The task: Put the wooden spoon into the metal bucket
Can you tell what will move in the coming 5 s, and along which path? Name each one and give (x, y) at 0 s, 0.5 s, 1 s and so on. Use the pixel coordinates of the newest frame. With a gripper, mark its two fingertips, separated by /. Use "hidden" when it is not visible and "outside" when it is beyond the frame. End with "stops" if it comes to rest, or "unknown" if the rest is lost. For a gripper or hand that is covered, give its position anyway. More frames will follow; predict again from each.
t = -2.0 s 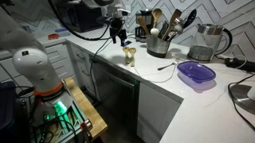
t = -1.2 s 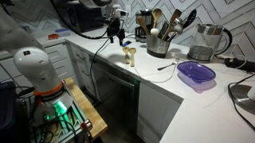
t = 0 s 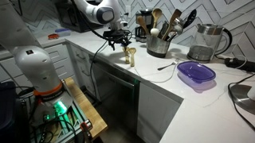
light wooden spoon: (127, 55) (127, 55) (127, 55) (127, 55) (127, 55) (127, 55) (125, 51) (126, 40) (134, 27) (142, 19) (147, 15)
gripper: (125, 51)/(114, 51) (126, 52)/(116, 52) (128, 52)/(119, 53) (128, 53)/(123, 54) (128, 54)/(124, 54) (127, 54)/(124, 54) (125, 53)/(122, 53) (128, 38)/(125, 38) (138, 23)/(135, 23) (145, 17)/(142, 17) (149, 15)/(146, 15)

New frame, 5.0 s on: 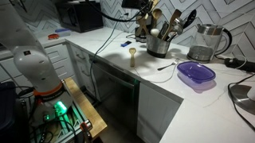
light wooden spoon: (147, 15) (160, 14) (168, 15) (173, 17) (173, 20) (170, 23) (167, 25) (165, 26) stops
gripper: (149, 15)/(146, 15) (164, 11)/(161, 10) (174, 8)/(172, 8) (177, 16)/(175, 15) (174, 21)/(172, 20) (171, 25)/(169, 24) (168, 25)/(165, 25) (166, 24)/(161, 24) (164, 15)/(154, 15) (154, 15)/(143, 15) (146, 19)/(134, 18)

